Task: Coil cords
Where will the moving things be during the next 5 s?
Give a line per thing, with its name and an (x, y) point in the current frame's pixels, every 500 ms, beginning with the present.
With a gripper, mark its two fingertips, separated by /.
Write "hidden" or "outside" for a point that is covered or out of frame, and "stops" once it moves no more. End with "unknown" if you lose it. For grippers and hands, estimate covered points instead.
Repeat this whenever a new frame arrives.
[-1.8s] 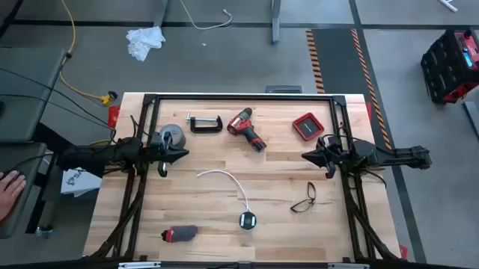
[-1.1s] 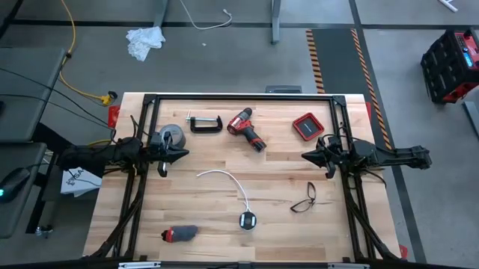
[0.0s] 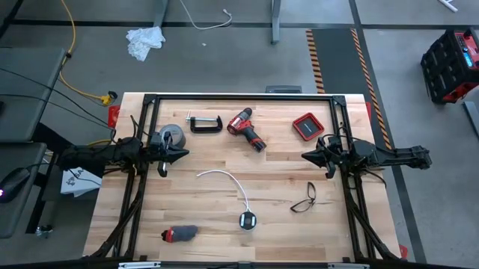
robot's left gripper: (189, 153)/(189, 153) (189, 153)/(189, 153) (189, 153)/(189, 153) (189, 153)/(189, 153) (189, 153)/(189, 153) (189, 153)/(189, 153) (177, 134)/(177, 134) (197, 161)/(197, 162) (216, 199)/(217, 205) (230, 221)/(235, 226) (236, 218)/(240, 223)
robot's right gripper: (301, 156)/(301, 156) (301, 156)/(301, 156) (301, 156)/(301, 156) (301, 156)/(301, 156) (309, 147)/(309, 147) (285, 138)/(285, 138) (260, 129)/(260, 129) (282, 161)/(282, 161) (291, 206)/(293, 200) (271, 211)/(273, 208) (252, 219)/(255, 217)

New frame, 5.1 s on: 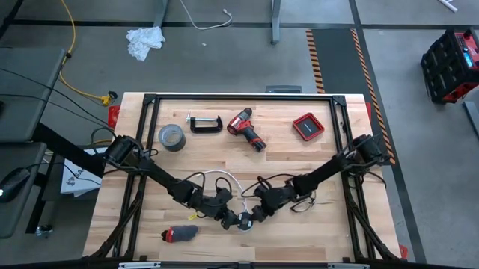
black cord spool: (245, 220) (243, 221) (241, 222) (245, 218) (247, 182) (253, 135) (259, 184) (313, 218) (306, 199) (286, 175) (268, 154)
white cord: (231, 180) (230, 180) (230, 180) (230, 179) (228, 169) (251, 156) (266, 180) (282, 196) (300, 199) (295, 189) (276, 172)
black-framed safety glasses: (305, 199) (305, 199) (305, 199) (305, 199) (305, 199) (305, 199) (305, 199) (305, 199) (324, 190) (334, 185) (334, 185)
robot's left gripper: (236, 217)/(240, 223) (232, 220)/(237, 226) (235, 220)/(240, 224) (237, 217)/(241, 223) (218, 169)/(221, 178) (187, 111)/(184, 119) (185, 108)/(182, 116) (192, 116)/(192, 123) (193, 116)/(194, 123) (193, 116)/(194, 124) (198, 118)/(199, 125)
robot's right gripper: (249, 220)/(253, 218) (246, 218)/(250, 216) (242, 219)/(245, 217) (244, 220)/(244, 220) (250, 184)/(250, 184) (261, 136)/(261, 136) (254, 195)/(254, 195) (314, 220)/(314, 220) (334, 195)/(334, 195) (250, 134)/(250, 134) (255, 123)/(255, 123)

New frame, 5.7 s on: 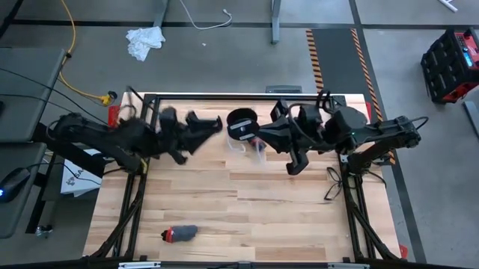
black cord spool: (242, 126) (241, 124) (240, 121) (240, 114) (240, 121) (239, 152) (249, 185) (244, 191) (237, 191) (236, 169) (229, 146)
white cord: (249, 149) (253, 154) (251, 151) (234, 127) (252, 144) (241, 153) (240, 169) (244, 184) (249, 200) (241, 188) (239, 161)
robot's left gripper: (216, 120)/(213, 130) (215, 125)/(213, 139) (219, 122)/(215, 135) (223, 117)/(221, 130) (232, 123)/(232, 126) (228, 140)/(228, 140) (222, 142)/(222, 142) (218, 166)/(218, 166) (209, 187)/(209, 187) (210, 165)/(211, 167) (206, 127)/(208, 131)
robot's right gripper: (252, 131)/(252, 131) (248, 131)/(248, 131) (248, 127)/(248, 127) (247, 121)/(247, 121) (248, 121)/(248, 121) (244, 159)/(244, 159) (253, 189)/(253, 189) (243, 205)/(243, 205) (235, 191)/(235, 191) (236, 171)/(236, 171) (232, 149)/(232, 149)

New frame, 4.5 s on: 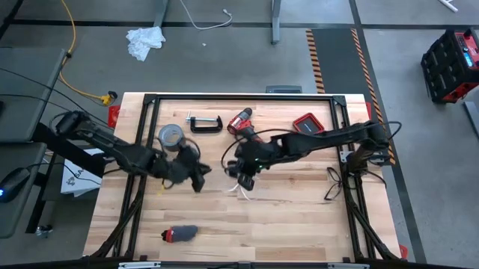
black cord spool: (236, 169) (229, 146) (230, 99) (231, 70) (231, 68) (231, 67) (232, 68) (232, 68) (235, 63) stops
white cord: (241, 188) (239, 161) (234, 120) (231, 95) (230, 92) (234, 100) (235, 102) (234, 101) (236, 103) stops
robot's left gripper: (210, 165)/(211, 167) (206, 127)/(208, 131) (177, 97)/(176, 101) (190, 109)/(190, 114) (229, 112)/(228, 117) (243, 111)/(243, 116) (250, 112)/(250, 118) (251, 120)/(251, 120) (251, 128)/(251, 128) (250, 138)/(250, 138) (249, 148)/(249, 148)
robot's right gripper: (236, 171)/(236, 171) (232, 149)/(232, 149) (233, 86)/(233, 86) (239, 74)/(239, 74) (238, 73)/(238, 73) (239, 73)/(239, 73) (239, 74)/(239, 74) (239, 74)/(239, 74) (243, 69)/(243, 69) stops

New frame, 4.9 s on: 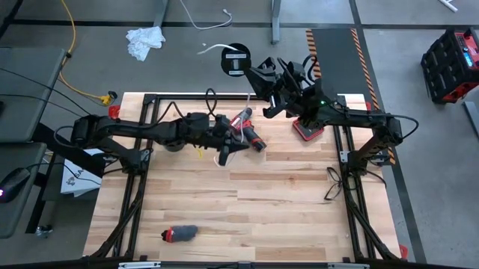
black cord spool: (236, 61) (236, 61) (236, 61) (237, 59) (238, 58) (233, 64) (222, 76) (220, 80) (218, 88) (219, 119) (225, 134)
white cord: (239, 105) (239, 108) (239, 108) (240, 107) (239, 104) (235, 105) (230, 109) (225, 111) (228, 123) (228, 139) (227, 144)
robot's left gripper: (249, 147)/(249, 147) (248, 154)/(248, 154) (247, 157)/(247, 157) (244, 160)/(244, 160) (245, 159)/(245, 159) (246, 151)/(246, 156) (232, 144)/(232, 152) (219, 140)/(222, 149) (215, 132)/(218, 141) (194, 131)/(196, 139) (197, 120)/(200, 130)
robot's right gripper: (243, 67)/(243, 67) (243, 68)/(243, 68) (243, 68)/(243, 68) (245, 64)/(245, 64) (245, 64)/(245, 64) (240, 69)/(240, 69) (228, 83)/(228, 83) (227, 85)/(227, 85) (224, 92)/(224, 92) (224, 122)/(224, 122) (229, 138)/(229, 138)

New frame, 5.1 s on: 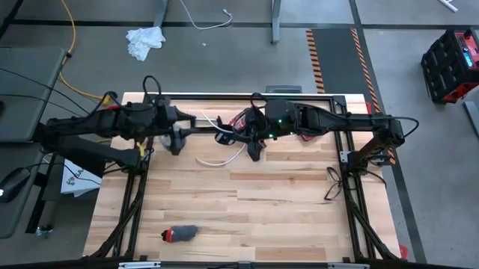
black cord spool: (225, 136) (225, 139) (225, 140) (225, 140) (225, 140) (223, 142) (222, 143) (222, 143) (222, 143) (226, 150) (224, 170)
white cord: (227, 144) (227, 145) (227, 145) (227, 145) (227, 148) (226, 151) (226, 152) (227, 154) (228, 157) (231, 154) (234, 144)
robot's left gripper: (196, 117)/(199, 127) (202, 112)/(202, 124) (203, 115)/(203, 125) (203, 118)/(203, 121) (208, 132)/(208, 132) (219, 138)/(219, 138) (217, 143)/(217, 144) (216, 145)/(216, 146) (215, 143)/(215, 149) (212, 156)/(212, 162) (210, 170)/(211, 176)
robot's right gripper: (229, 139)/(229, 139) (230, 141)/(230, 141) (230, 142)/(230, 142) (230, 142)/(230, 142) (229, 140)/(229, 140) (227, 143)/(227, 143) (227, 144)/(227, 144) (227, 144)/(227, 144) (227, 144)/(227, 144) (234, 153)/(234, 153) (221, 173)/(221, 173)

